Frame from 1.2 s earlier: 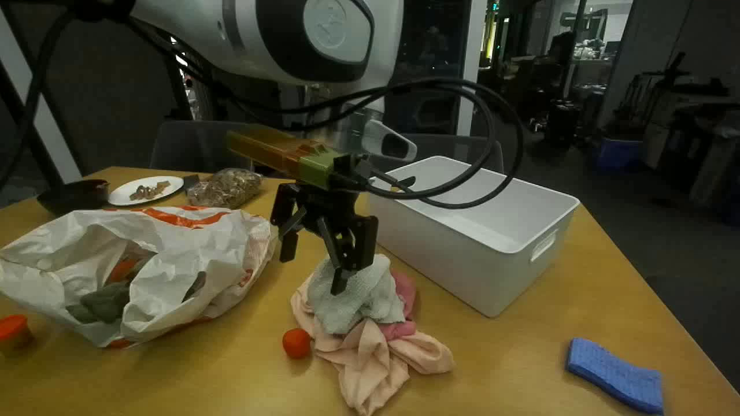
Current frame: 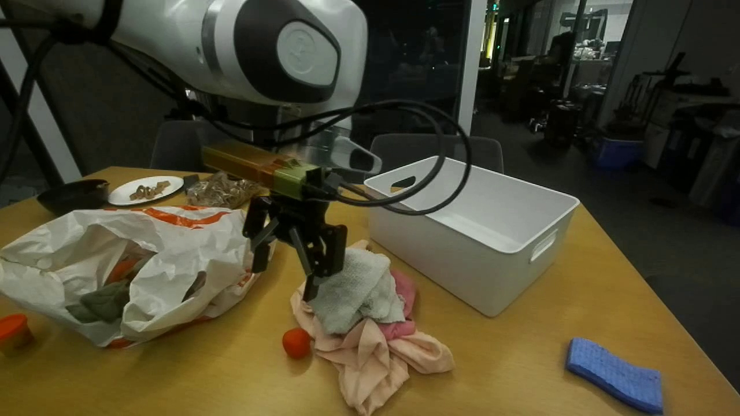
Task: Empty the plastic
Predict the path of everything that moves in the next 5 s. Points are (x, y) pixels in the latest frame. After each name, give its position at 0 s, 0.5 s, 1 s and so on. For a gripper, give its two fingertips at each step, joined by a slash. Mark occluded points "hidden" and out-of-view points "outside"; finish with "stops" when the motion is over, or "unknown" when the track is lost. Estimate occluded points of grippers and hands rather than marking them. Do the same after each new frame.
green and brown plush plant toy with red fruit: (127, 289) (127, 289) (127, 289) (127, 289) (127, 290) (127, 293) (127, 297) (128, 301) (130, 294) (125, 279) (116, 275)
gripper: (311, 301)/(263, 276) (213, 289)/(157, 284) (162, 266)/(101, 270) (117, 282)/(53, 283) (131, 289)/(77, 289) (158, 291)/(109, 291) (158, 308)/(120, 309) (150, 311)/(137, 311) (155, 288)/(143, 289) (125, 277)/(110, 277) (99, 271)/(82, 269)

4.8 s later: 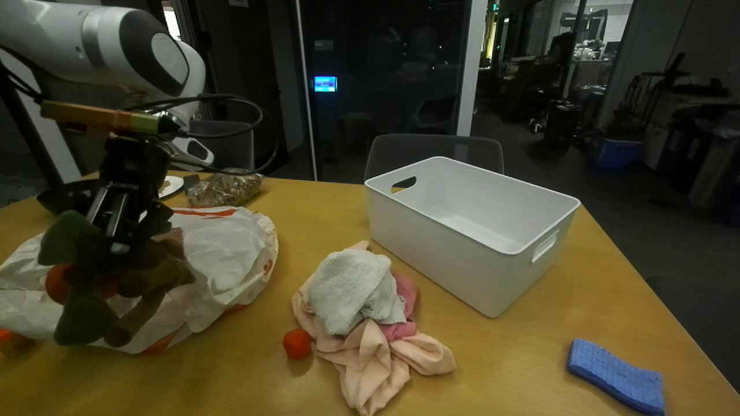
green and brown plush plant toy with red fruit: (116, 275) (116, 276) (176, 257) (232, 203) (267, 176) (279, 193) (291, 210) (302, 226) stops
gripper: (103, 272)/(87, 270) (97, 264)/(81, 263) (165, 238)/(150, 245) (229, 184)/(218, 194) (270, 166)/(262, 173) (293, 149)/(286, 156) (306, 157)/(299, 164) (310, 147)/(288, 167) (277, 145)/(237, 165) (217, 146)/(158, 157) (222, 157)/(152, 168)

